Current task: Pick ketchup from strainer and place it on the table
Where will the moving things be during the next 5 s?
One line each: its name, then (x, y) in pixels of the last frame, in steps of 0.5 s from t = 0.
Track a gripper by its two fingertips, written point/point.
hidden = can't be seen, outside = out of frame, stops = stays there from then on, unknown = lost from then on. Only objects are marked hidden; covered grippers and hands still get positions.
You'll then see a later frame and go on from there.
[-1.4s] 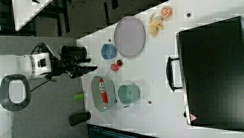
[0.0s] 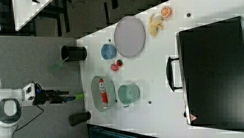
red ketchup bottle: (103, 93) (103, 93) (103, 93) (103, 93) (103, 93) (102, 93) (93, 93) (91, 87) (103, 73) (114, 59) (133, 67)
black robot gripper: (75, 98)/(69, 93) (78, 97)/(70, 95) (93, 97)/(87, 96) (101, 95)/(96, 95) (102, 93)/(99, 93) (104, 90)/(101, 90) (95, 91)/(91, 90) (95, 85)/(90, 85) (107, 71)/(101, 70) (119, 57)/(113, 57) (138, 65)/(132, 66)

